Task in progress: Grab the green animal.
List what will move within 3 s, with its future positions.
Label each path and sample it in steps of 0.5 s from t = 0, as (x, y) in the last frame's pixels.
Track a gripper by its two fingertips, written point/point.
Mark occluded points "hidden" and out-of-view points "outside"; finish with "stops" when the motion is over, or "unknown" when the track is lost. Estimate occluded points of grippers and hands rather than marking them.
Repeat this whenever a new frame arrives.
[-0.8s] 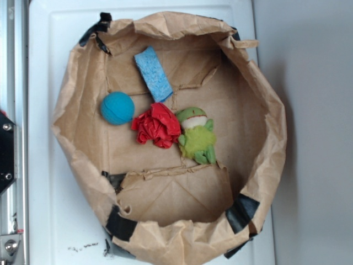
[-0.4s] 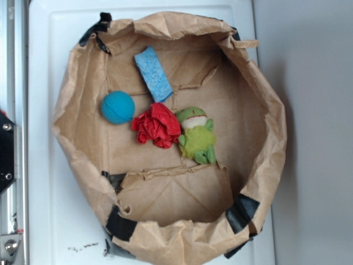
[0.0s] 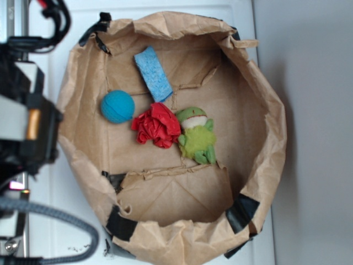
black robot gripper: outside outside (151, 93)/(197, 116) (155, 98)/(199, 120) (166, 108)/(206, 126) (182, 121)/(213, 132) (192, 128)/(214, 135)

